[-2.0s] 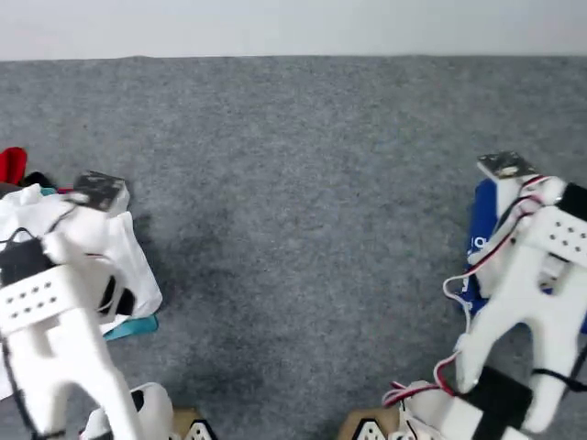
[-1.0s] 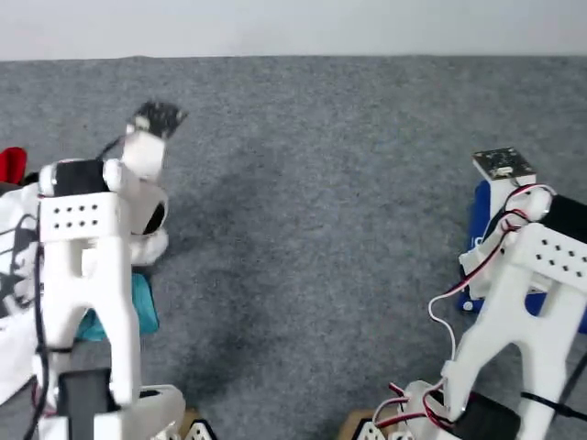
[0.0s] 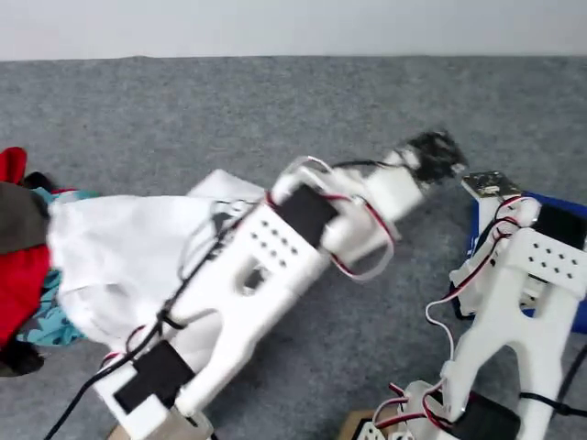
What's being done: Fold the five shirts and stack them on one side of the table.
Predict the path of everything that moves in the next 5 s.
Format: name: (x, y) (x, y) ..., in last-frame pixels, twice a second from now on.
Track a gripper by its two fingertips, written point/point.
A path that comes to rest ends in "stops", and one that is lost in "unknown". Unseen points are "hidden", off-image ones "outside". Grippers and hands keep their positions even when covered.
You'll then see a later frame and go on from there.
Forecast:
white printed shirt: (188, 270) (253, 293) (257, 298) (260, 299) (260, 299) (260, 299) (260, 299) (255, 293) (257, 295) (261, 304) (262, 307)
left gripper: (370, 257)/(373, 262) (441, 318)/(445, 333) (386, 276)/(398, 301) (229, 191)/(257, 200) (157, 177)/(185, 176) (160, 182)/(182, 185) (170, 188)/(175, 191) (158, 160)/(163, 163) (142, 186)/(148, 189) (124, 268)/(129, 270) (95, 279)/(100, 282)
right gripper: (460, 301)/(466, 300) (460, 301)/(466, 300) (460, 301)/(466, 300) (460, 301)/(466, 300) (460, 301)/(467, 300) (460, 301)/(467, 300) (460, 301)/(467, 300) (441, 285)/(449, 283) (405, 241)/(415, 238) (369, 216)/(388, 211) (319, 212)/(341, 205)

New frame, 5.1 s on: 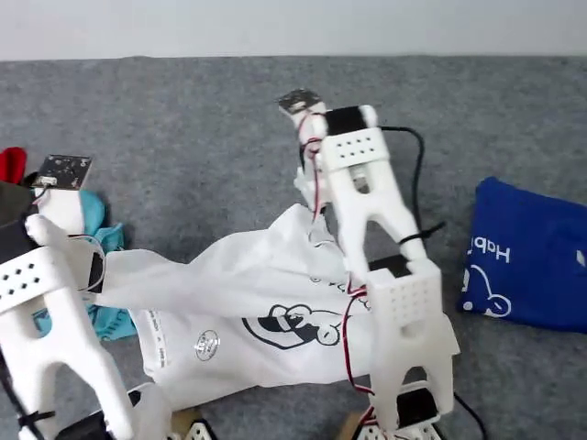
white printed shirt: (262, 307) (262, 307) (262, 306) (260, 269) (257, 218) (253, 179) (268, 163) (387, 220) (386, 218) (376, 189) (360, 201)
left gripper: (91, 280)/(96, 283) (90, 280)/(96, 283) (90, 280)/(95, 282) (84, 214)/(90, 216) (75, 125)/(82, 126) (61, 52)/(68, 52) (44, 4)/(52, 4) (49, 37)/(57, 37) (88, 68)/(96, 67) (33, 81)/(40, 80) (2, 97)/(8, 98)
right gripper: (313, 212)/(335, 204) (293, 225)/(308, 217) (289, 222)/(297, 218) (327, 172)/(333, 169) (379, 108)/(385, 105) (413, 70)/(420, 67) (438, 59)/(445, 56) (481, 74)/(488, 72) (445, 82)/(453, 79) (433, 55)/(450, 49) (404, 56)/(434, 48)

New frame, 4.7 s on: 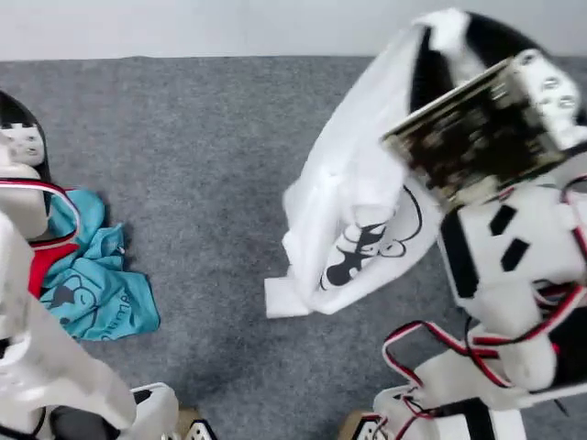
white printed shirt: (371, 179) (350, 220) (341, 235) (341, 235) (341, 235) (341, 235) (341, 235) (341, 235) (348, 232) (366, 227) (367, 226)
left gripper: (0, 91)/(5, 93) (4, 102)/(10, 102) (14, 115)/(22, 115) (31, 131)/(39, 131) (45, 147)/(53, 147) (45, 147)/(53, 147) (47, 149)/(55, 149) (48, 151)/(57, 151) (80, 170)/(96, 174) (213, 243)/(235, 261) (280, 285)/(298, 310)
right gripper: (428, 25)/(467, 16) (382, 84)/(405, 76) (377, 124)/(396, 117) (397, 168)/(417, 162) (412, 212)/(430, 210) (410, 215)/(429, 212) (415, 211)/(433, 208) (419, 216)/(428, 214) (432, 191)/(438, 189) (474, 158)/(480, 156) (475, 169)/(481, 167)

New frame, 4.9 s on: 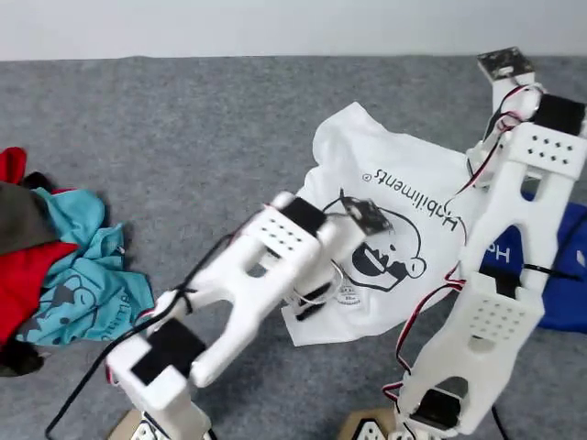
white printed shirt: (369, 229) (361, 215) (354, 200) (347, 186) (320, 216) (310, 234) (310, 234) (312, 231) (316, 204) (325, 195) (331, 189)
left gripper: (284, 290)/(304, 316) (262, 266)/(277, 286) (240, 243)/(250, 256) (217, 220)/(223, 225) (207, 272)/(221, 285) (210, 280)/(231, 300) (215, 319)/(233, 337) (238, 293)/(249, 305) (235, 226)/(241, 231) (226, 223)/(233, 228) (223, 223)/(231, 231)
right gripper: (475, 171)/(482, 170) (475, 158)/(481, 156) (474, 145)/(480, 143) (473, 132)/(480, 129) (407, 149)/(413, 146) (383, 148)/(390, 146) (386, 156)/(393, 153) (394, 144)/(401, 141) (401, 133)/(407, 130) (407, 100)/(413, 97) (408, 73)/(415, 70)

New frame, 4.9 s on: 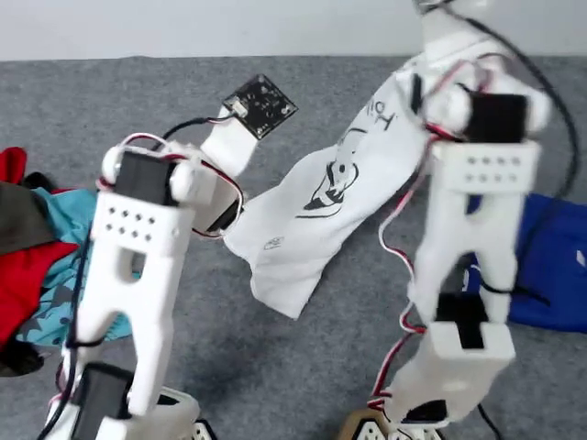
white printed shirt: (332, 188) (327, 192) (323, 197) (316, 188) (310, 178) (304, 190) (300, 217) (299, 228) (299, 228) (295, 215) (287, 186)
left gripper: (218, 220)/(226, 226) (239, 235)/(250, 247) (260, 250)/(275, 269) (223, 211)/(234, 224) (186, 172)/(193, 180) (170, 165)/(183, 173) (169, 178)/(192, 191) (173, 233)/(198, 249) (188, 264)/(204, 276) (180, 205)/(189, 213) (142, 116)/(148, 120)
right gripper: (412, 73)/(418, 71) (394, 70)/(400, 67) (376, 67)/(382, 64) (410, 62)/(416, 59) (443, 56)/(450, 54) (436, 76)/(443, 74) (400, 113)/(407, 111) (388, 129)/(394, 126) (389, 131)/(395, 128) (397, 117)/(403, 114) (421, 90)/(428, 88)

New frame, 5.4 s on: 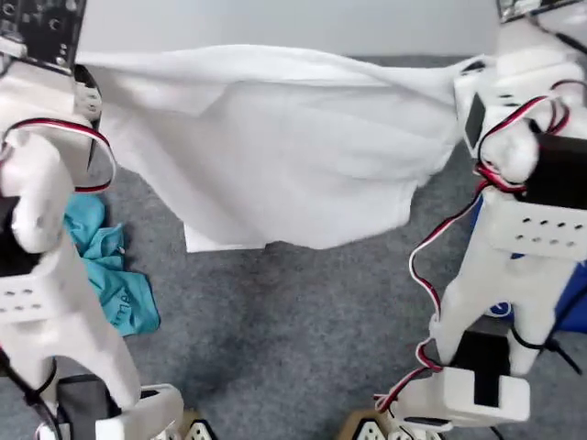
white printed shirt: (277, 142) (268, 163) (264, 183) (260, 202) (250, 221) (250, 253) (254, 304) (254, 303) stops
left gripper: (73, 67)/(81, 68) (35, 93)/(44, 99) (38, 122)/(46, 128) (35, 158)/(40, 162) (6, 193)/(7, 199) (26, 222)/(27, 228) (131, 270)/(137, 276) (140, 268)/(147, 274) (140, 268)/(147, 273) (142, 269)/(148, 275) (144, 271)/(150, 277)
right gripper: (476, 63)/(483, 61) (480, 74)/(488, 72) (467, 102)/(474, 99) (466, 112)/(473, 111) (474, 104)/(482, 104) (448, 143)/(457, 144) (355, 248)/(365, 243) (357, 251)/(375, 242) (368, 243)/(387, 232) (351, 255)/(366, 241) (339, 236)/(353, 224)

